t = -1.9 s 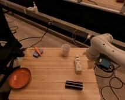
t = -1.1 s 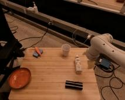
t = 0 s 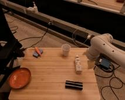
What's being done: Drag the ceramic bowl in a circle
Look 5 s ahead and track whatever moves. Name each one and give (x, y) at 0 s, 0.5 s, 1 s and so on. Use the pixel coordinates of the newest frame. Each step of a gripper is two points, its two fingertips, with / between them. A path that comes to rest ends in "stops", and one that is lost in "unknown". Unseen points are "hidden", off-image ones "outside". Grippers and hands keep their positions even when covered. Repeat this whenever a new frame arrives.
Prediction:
robot's right gripper: (89, 69)/(84, 56) (89, 69)/(84, 56) (81, 69)/(74, 56) (66, 72)/(56, 60) (57, 76)/(46, 65) (57, 75)/(47, 64) (48, 74)/(37, 64) (39, 76)/(27, 68) (34, 79)/(21, 73) (33, 81)/(21, 74) (34, 83)/(22, 76)

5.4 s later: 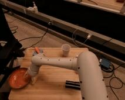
orange ceramic bowl: (20, 78) (22, 77) (24, 76) (27, 73) (29, 70) (26, 77) (29, 81) (32, 75) (32, 73) (28, 77) (24, 81)
robot's right gripper: (33, 83)/(25, 78) (30, 82)/(29, 81) (33, 83)/(32, 82) (38, 79)/(38, 79) (36, 75)/(35, 75) (30, 81)/(29, 81) (36, 88)/(35, 87) (43, 81)/(43, 80) (35, 76)/(34, 76) (26, 82)/(25, 81) (29, 86)/(28, 86)

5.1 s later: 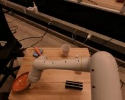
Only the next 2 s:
orange ceramic bowl: (23, 82) (30, 76) (35, 72) (28, 72) (23, 78)
robot's right gripper: (30, 87)/(30, 87) (39, 84)/(39, 83) (42, 76)/(41, 75) (34, 77)/(34, 77) (31, 84)/(31, 84)

